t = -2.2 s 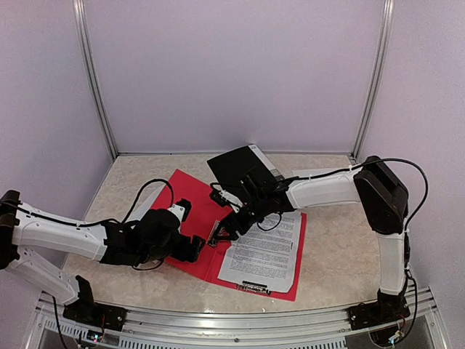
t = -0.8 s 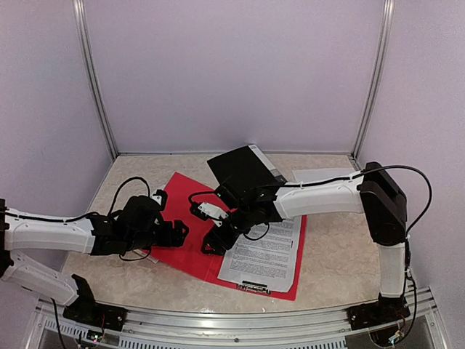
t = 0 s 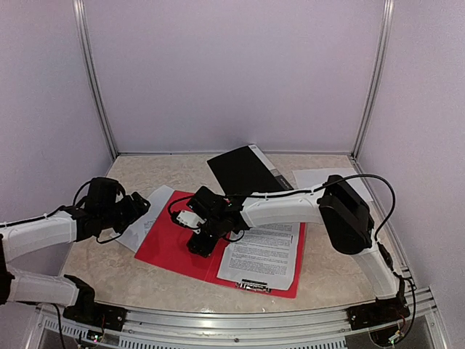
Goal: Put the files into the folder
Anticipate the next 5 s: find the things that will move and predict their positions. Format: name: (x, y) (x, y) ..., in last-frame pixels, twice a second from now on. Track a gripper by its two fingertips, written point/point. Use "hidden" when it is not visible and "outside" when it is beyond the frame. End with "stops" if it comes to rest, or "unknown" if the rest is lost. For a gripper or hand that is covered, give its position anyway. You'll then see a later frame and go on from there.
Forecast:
red folder with clipped page: (226, 244) (243, 245) (260, 254) (260, 250) (259, 251) (258, 253) stops
left gripper: (150, 204)/(139, 216) (158, 213)/(141, 228) (162, 217)/(143, 232) (152, 220)/(135, 234) (153, 216)/(137, 231) (154, 210)/(139, 225) (158, 204)/(143, 217) (161, 200)/(148, 212) (160, 205)/(150, 213) stops
right gripper: (188, 248)/(201, 255) (208, 252)/(221, 260) (226, 256)/(240, 264) (185, 228)/(199, 236) (178, 215)/(190, 223) (182, 215)/(194, 223) (183, 219)/(194, 226) stops

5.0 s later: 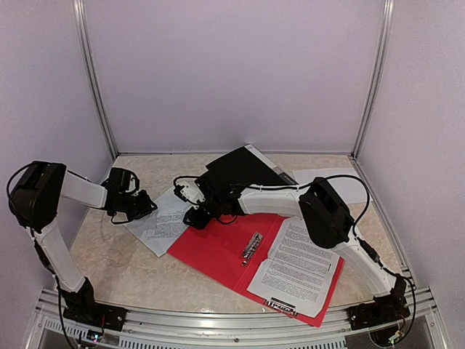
small printed sheet: (171, 225) (171, 225) (170, 222) (168, 216) (163, 208) (140, 178) (177, 174) (206, 189) (216, 209) (218, 219) (221, 226)
left gripper: (158, 207)/(151, 212) (155, 208)/(151, 211) (150, 203)/(148, 206) (144, 194)/(143, 197) (140, 179)/(140, 182) (131, 147)/(130, 150) (166, 137)/(165, 139) (185, 153)/(185, 156) (192, 175)/(191, 178) (200, 182)/(198, 186) (205, 189)/(203, 193)
right gripper: (184, 221)/(195, 228) (183, 222)/(195, 229) (181, 223)/(193, 230) (179, 226)/(190, 233) (176, 204)/(191, 213) (182, 200)/(197, 209) (210, 177)/(222, 186) (243, 165)/(251, 175) (262, 170)/(268, 181) (265, 181)/(270, 192) (266, 185)/(271, 196)

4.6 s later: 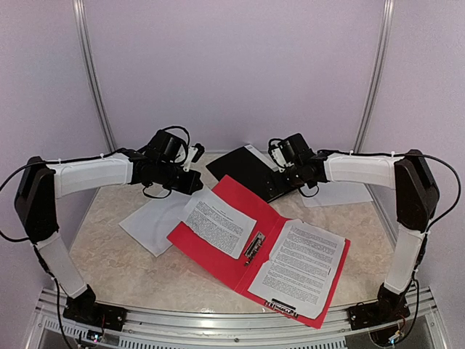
small printed sheet: (218, 222) (222, 227) (223, 226) (226, 228) (225, 229) (225, 229) (225, 229) (225, 229) (225, 230) stops
left gripper: (203, 184)/(201, 188) (206, 190)/(204, 194) (211, 188)/(209, 192) (214, 189)/(211, 193) (215, 189)/(213, 194) (216, 184)/(208, 194) (226, 199)/(215, 208) (238, 220)/(227, 228) (247, 235)/(235, 242) stops
right gripper: (266, 185)/(271, 196) (266, 185)/(271, 196) (264, 187)/(270, 199) (264, 189)/(270, 201) (264, 190)/(270, 201) (259, 194)/(268, 207) (263, 203)/(273, 217) (270, 214)/(280, 228) (274, 222)/(284, 236) (270, 226)/(281, 240) (261, 234)/(273, 247)

